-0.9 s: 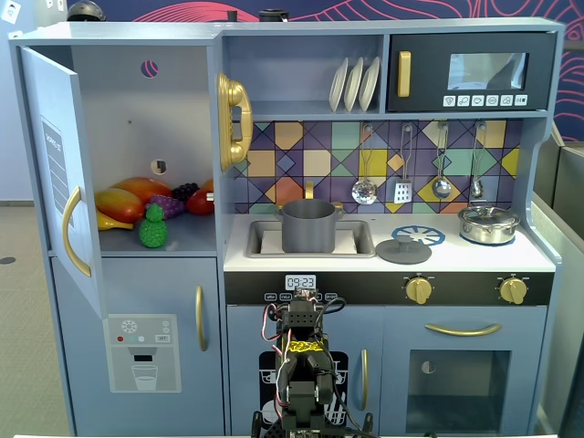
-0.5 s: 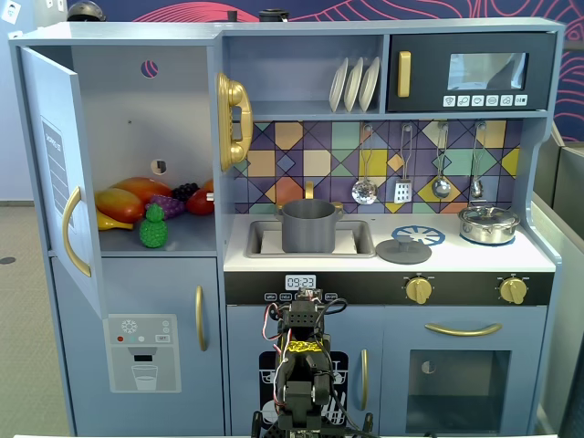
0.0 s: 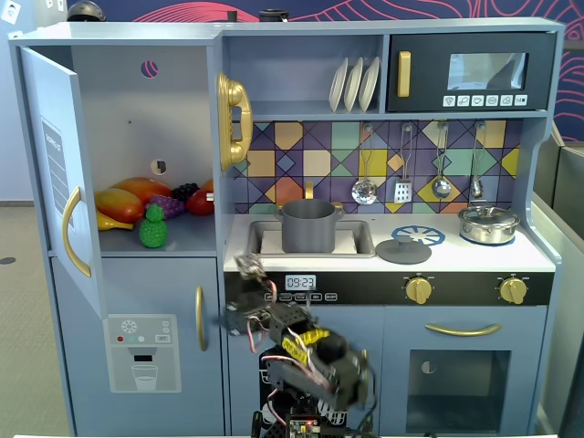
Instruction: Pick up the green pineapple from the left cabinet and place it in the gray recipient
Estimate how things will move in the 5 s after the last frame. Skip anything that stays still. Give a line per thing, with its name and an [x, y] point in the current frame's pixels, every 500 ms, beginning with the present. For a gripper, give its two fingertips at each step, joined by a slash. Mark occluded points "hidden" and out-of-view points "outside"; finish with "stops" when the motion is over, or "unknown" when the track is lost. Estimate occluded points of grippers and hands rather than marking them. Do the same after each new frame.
green toy pineapple: [153, 227] [153, 227] [153, 227] [153, 225] [152, 211] [191, 193] [249, 178] hidden hidden hidden hidden
robot gripper: [214, 320]/[219, 318] [167, 264]/[177, 260] [151, 241]/[181, 231] [139, 233]/[168, 223] [135, 218]/[162, 209] [174, 200]/[198, 192] [263, 187]/[284, 184] [301, 189]/[325, 189] [300, 206]/[325, 205] [299, 246]/[317, 246] [298, 287]/[308, 287]

